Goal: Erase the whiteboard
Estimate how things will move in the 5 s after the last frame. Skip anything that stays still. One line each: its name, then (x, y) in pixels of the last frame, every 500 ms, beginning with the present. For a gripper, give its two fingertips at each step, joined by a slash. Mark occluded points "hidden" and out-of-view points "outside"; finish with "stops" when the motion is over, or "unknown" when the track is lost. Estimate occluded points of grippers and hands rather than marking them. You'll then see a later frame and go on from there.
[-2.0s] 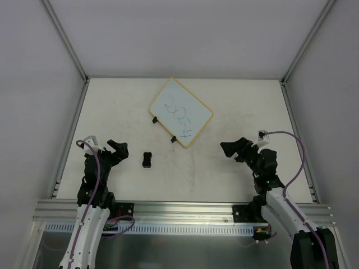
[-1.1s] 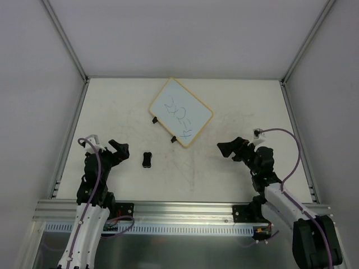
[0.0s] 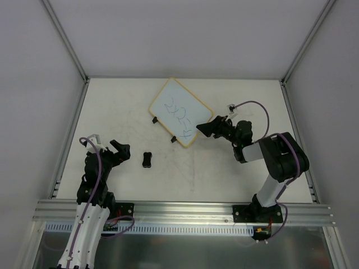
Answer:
black eraser: (147, 160) (147, 160) (147, 160) (147, 160) (147, 160) (147, 160) (147, 160) (147, 160) (147, 160) (148, 150) (153, 126)
left gripper: (112, 141)/(129, 146) (114, 141)/(131, 146) (117, 137)/(134, 146) (140, 131)/(150, 146) (151, 140)/(151, 160) (155, 139)/(153, 160) (156, 140)/(154, 159) (155, 144)/(153, 160) (152, 153)/(151, 160) (151, 146)/(151, 151) (154, 121)/(154, 127)
right gripper: (196, 127)/(208, 137) (197, 123)/(207, 133) (196, 122)/(201, 126) (196, 122)/(198, 123) stops

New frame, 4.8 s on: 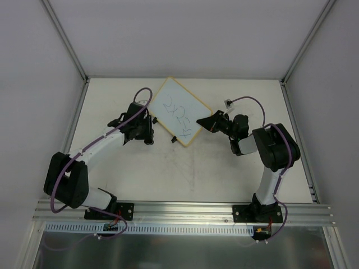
black eraser: (149, 137) (158, 109) (160, 100) (162, 96) (165, 94) (175, 95) (177, 95) (167, 96) (163, 97) (170, 99) (178, 105)
left gripper: (151, 132)/(151, 138) (159, 105)/(159, 110) (162, 96)/(162, 102) (163, 93)/(163, 98) (166, 91)/(166, 96) (177, 92)/(176, 97) (178, 92)/(176, 97) (168, 92)/(167, 97) (164, 94)/(163, 99) (172, 96)/(171, 101) (179, 102)/(178, 107)

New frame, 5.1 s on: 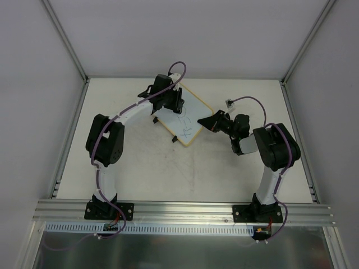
black eraser: (179, 106) (164, 108) (160, 109) (170, 114) (177, 118) (170, 114) (165, 110) (171, 108) (185, 115) (176, 111) (166, 107)
left gripper: (181, 103)/(179, 108) (165, 104)/(164, 109) (161, 105)/(160, 110) (172, 111)/(171, 116) (179, 114)/(177, 119) (171, 110)/(170, 115) (166, 106)/(165, 111) (173, 105)/(171, 110) (186, 112)/(184, 117) (177, 108)/(176, 113) (167, 103)/(166, 108)

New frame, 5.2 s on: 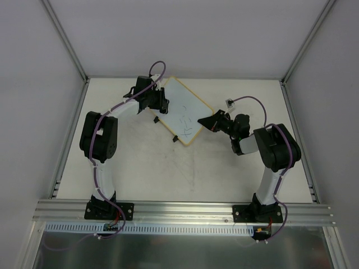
black eraser: (164, 106) (169, 107) (186, 112) (195, 119) (167, 117) (172, 118) (182, 120) (190, 123) (187, 126) (176, 128) (173, 127)
left gripper: (165, 103)/(164, 108) (169, 103)/(169, 108) (186, 108)/(185, 113) (195, 115)/(193, 119) (167, 113)/(167, 118) (174, 115)/(173, 120) (184, 117)/(183, 122) (191, 119)/(189, 124) (188, 122)/(186, 127) (177, 124)/(175, 129) (174, 123)/(173, 128)

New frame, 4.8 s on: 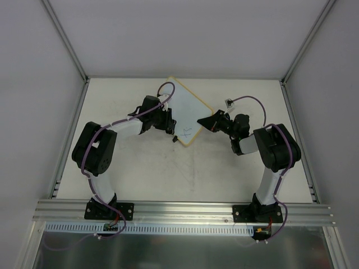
black eraser: (171, 127) (176, 128) (178, 128) (183, 128) (194, 134) (201, 142) (197, 146) (188, 137) (180, 131) (174, 127) (178, 130)
left gripper: (172, 123)/(171, 128) (177, 124)/(176, 129) (180, 124)/(179, 129) (185, 125)/(183, 130) (196, 131)/(193, 136) (202, 138)/(200, 143) (198, 142)/(195, 147) (188, 132)/(187, 138) (182, 127)/(181, 133) (177, 124)/(175, 129) (182, 127)/(180, 132)

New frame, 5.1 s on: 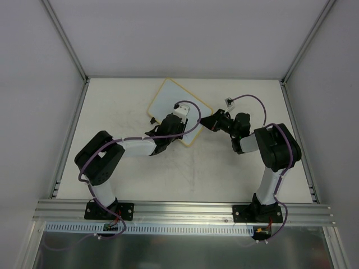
black eraser: (181, 132) (181, 133) (183, 141) (188, 138) (191, 131) (190, 128) (183, 137) (183, 134) (183, 118) (183, 124) (181, 133)
left gripper: (184, 128)/(182, 133) (185, 130)/(182, 135) (186, 137)/(184, 142) (190, 135)/(188, 140) (194, 127)/(191, 132) (193, 124)/(191, 129) (187, 132)/(185, 137) (186, 130)/(184, 135) (186, 113)/(184, 118) (186, 119)/(184, 124) (185, 127)/(182, 132)

